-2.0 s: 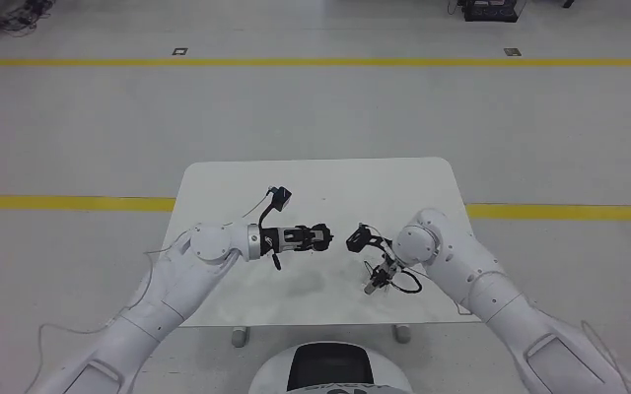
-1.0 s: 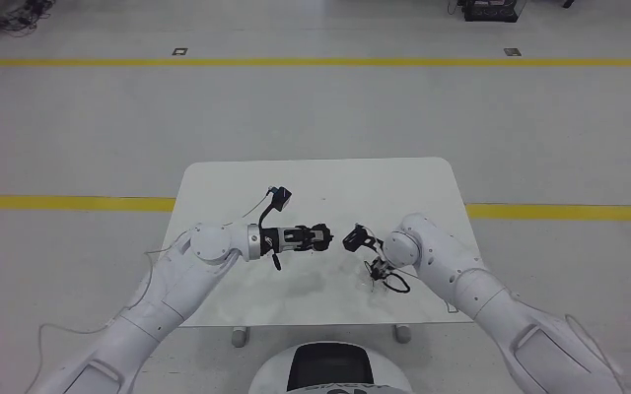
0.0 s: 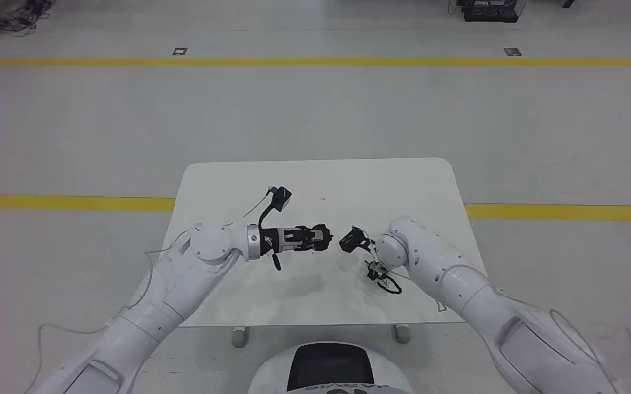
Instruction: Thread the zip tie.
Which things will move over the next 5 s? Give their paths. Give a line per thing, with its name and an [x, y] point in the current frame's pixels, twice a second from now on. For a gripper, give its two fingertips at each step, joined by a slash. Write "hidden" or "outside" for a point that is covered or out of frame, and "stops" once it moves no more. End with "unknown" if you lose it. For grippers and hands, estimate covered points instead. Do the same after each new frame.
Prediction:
black zip tie: [374, 280] [374, 280] [374, 280] [372, 276] [372, 266] [376, 261] [375, 250] [370, 232] [369, 219] stops
small black zip tie head: [331, 236] [331, 236] [331, 236] [331, 236] [331, 236] [331, 236] [331, 236] [333, 236] [341, 235] [344, 232] [345, 229]
robot's left gripper: [330, 236]/[330, 236] [330, 236]/[330, 236] [330, 236]/[330, 236] [330, 236]/[330, 236] [330, 236]/[330, 236] [330, 236]/[330, 236] [330, 236]/[330, 236] [330, 236]/[330, 236] [337, 234]/[337, 234] [345, 231]/[345, 230] [345, 229]/[345, 229]
robot's right gripper: [373, 276]/[375, 273] [374, 275]/[380, 269] [376, 279]/[382, 273] [377, 274]/[377, 273] [374, 269]/[374, 268] [381, 264]/[381, 264] [372, 250]/[372, 250] [369, 238]/[369, 237] [366, 221]/[366, 221] [363, 223]/[364, 223] [364, 218]/[364, 218]

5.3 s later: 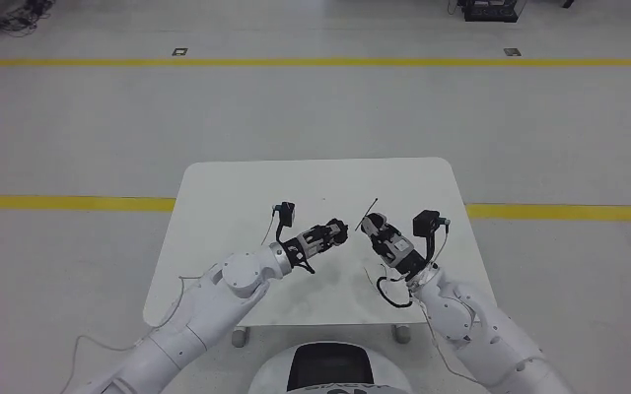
black zip tie: [366, 215] [363, 213] [360, 211] [359, 210] [358, 210] [357, 211] [356, 212] [352, 216] [350, 220] [343, 217] [336, 209]
small black zip tie head: [346, 227] [346, 227] [346, 227] [346, 227] [346, 227] [346, 227] [346, 227] [346, 227] [346, 226] [342, 222] [337, 216]
robot's right gripper: [363, 218]/[363, 218] [359, 215]/[359, 215] [357, 214]/[357, 214] [356, 213]/[356, 213] [356, 212]/[356, 212] [355, 213]/[355, 213] [354, 214]/[355, 214] [351, 218]/[351, 218] [351, 219]/[356, 216] [350, 229]/[379, 216] [392, 214]/[374, 236]

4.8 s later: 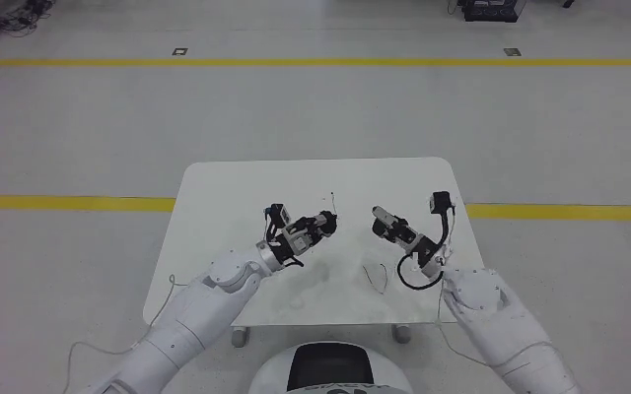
black zip tie: [334, 209] [338, 209] [342, 215] [342, 215] [341, 216] [345, 220] [348, 222] [351, 223] [353, 224] [356, 224] [358, 224]
small black zip tie head: [335, 216] [340, 217] [346, 224] stops
robot's left gripper: [334, 217]/[334, 216] [338, 218]/[338, 217] [344, 225]/[344, 224] stops
robot's right gripper: [375, 210]/[377, 221] [387, 218]/[367, 243] [394, 213]/[356, 247] [363, 222]/[350, 235] [354, 223]/[347, 230] [349, 227]/[349, 227] [352, 227]/[352, 228] [354, 228]/[354, 228] [358, 227]/[357, 228] [362, 226]/[361, 226] [364, 225]/[364, 225]

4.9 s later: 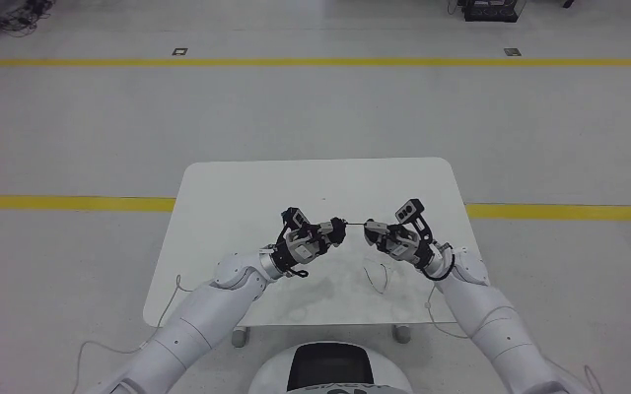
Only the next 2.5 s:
black zip tie: [358, 224] [360, 224] [359, 224] [355, 228] [351, 232] [349, 234]
robot's right gripper: [363, 225]/[363, 225] [366, 223]/[365, 224] [364, 224]/[364, 225] [363, 226]/[362, 226] [377, 211]/[365, 231] [388, 206]/[365, 240]

